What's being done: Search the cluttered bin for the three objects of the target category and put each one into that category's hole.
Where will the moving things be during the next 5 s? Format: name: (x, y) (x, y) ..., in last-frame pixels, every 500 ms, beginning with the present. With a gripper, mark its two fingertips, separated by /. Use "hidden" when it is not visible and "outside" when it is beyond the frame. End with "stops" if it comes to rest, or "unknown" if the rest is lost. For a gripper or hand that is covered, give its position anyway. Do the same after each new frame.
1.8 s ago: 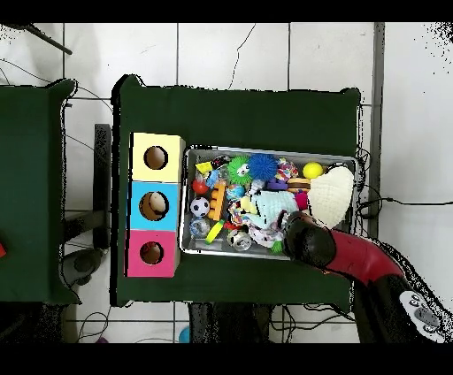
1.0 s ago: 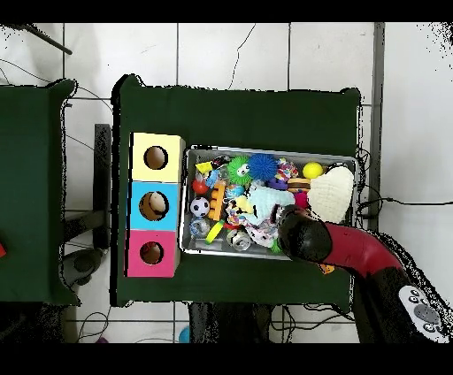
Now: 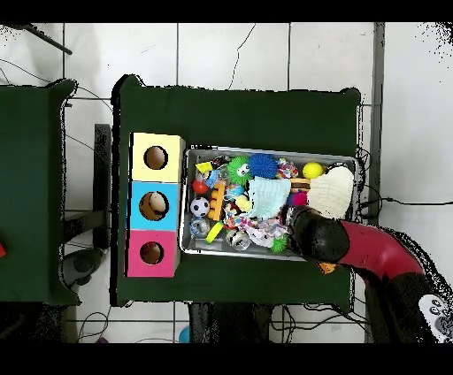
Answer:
gripper: (291, 209)/(305, 211) (278, 205)/(293, 206) (261, 197)/(276, 197) (251, 194)/(266, 192) (252, 194)/(267, 191) (251, 200)/(265, 194) (240, 203)/(253, 197) (229, 210)/(242, 204) (226, 213)/(238, 207) (226, 215)/(238, 209) (236, 216)/(249, 210)

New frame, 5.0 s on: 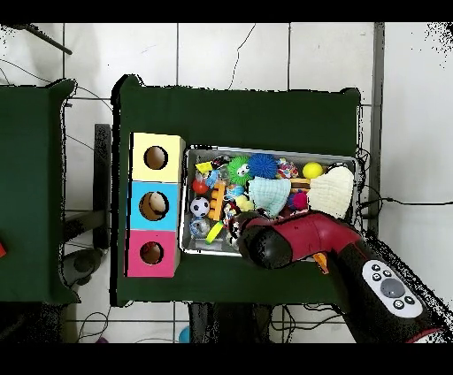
gripper: (237, 216)/(250, 210) (231, 218)/(244, 212) (228, 221)/(240, 215) (229, 223)/(241, 217) (233, 223)/(245, 217) (235, 223)/(247, 217) (239, 219)/(251, 213) (241, 214)/(254, 209) (240, 214)/(253, 209) (235, 214)/(248, 208) (234, 213)/(247, 208)

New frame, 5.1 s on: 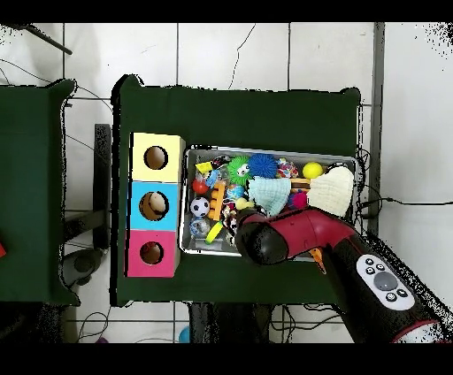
gripper: (235, 213)/(247, 208) (242, 208)/(254, 203) (244, 204)/(257, 199) (236, 201)/(249, 195) (233, 201)/(245, 195) (237, 202)/(249, 197) (238, 201)/(250, 196) (237, 202)/(249, 196) (237, 203)/(248, 197) (236, 204)/(248, 198) (240, 204)/(252, 198)

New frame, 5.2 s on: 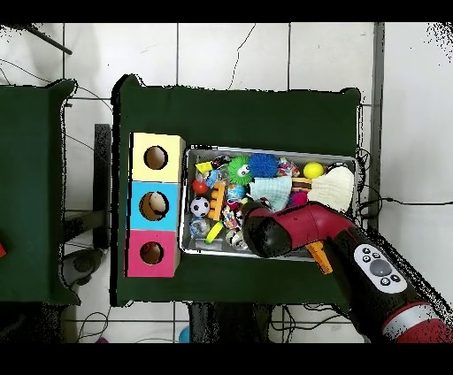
small plush doll with white loop: (246, 208) (247, 208) (250, 208) (257, 208) (266, 207) (268, 203) (258, 197) (251, 195) (247, 195) (242, 196) (231, 198)
gripper: (244, 202)/(249, 200) (247, 201)/(247, 201) (248, 201)/(249, 200) (257, 197)/(258, 197) (266, 194)/(266, 193) (269, 190)/(269, 190) (260, 183)/(261, 183) (251, 179)/(252, 179) (254, 181)/(254, 181) (253, 183)/(254, 183) (241, 188)/(242, 188)

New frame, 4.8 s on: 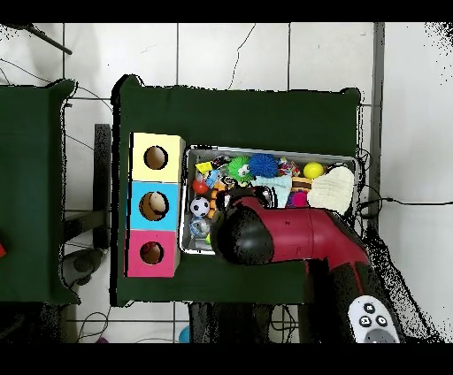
small plush doll with white loop: (236, 197) (223, 199) (214, 203) (211, 207) (210, 217) (200, 232) (188, 238) (181, 245) (176, 257) (170, 269) (165, 274)
gripper: (245, 186)/(246, 186) (229, 192)/(230, 191) (217, 197)/(218, 197) (220, 200)/(220, 200) (218, 214)/(219, 214) (203, 226)/(204, 225) (188, 229)/(189, 229) (181, 235)/(182, 235) (179, 249)/(179, 249) (171, 261)/(172, 261) (165, 265)/(166, 265)

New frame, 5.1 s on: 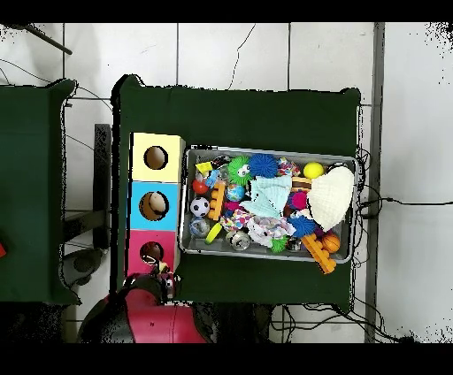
small plush doll with white loop: (163, 275) (161, 277) (157, 281) (153, 284) stops
gripper: (165, 266)/(166, 266) (164, 269)/(165, 269) (159, 272)/(160, 272) (153, 276)/(154, 276) stops

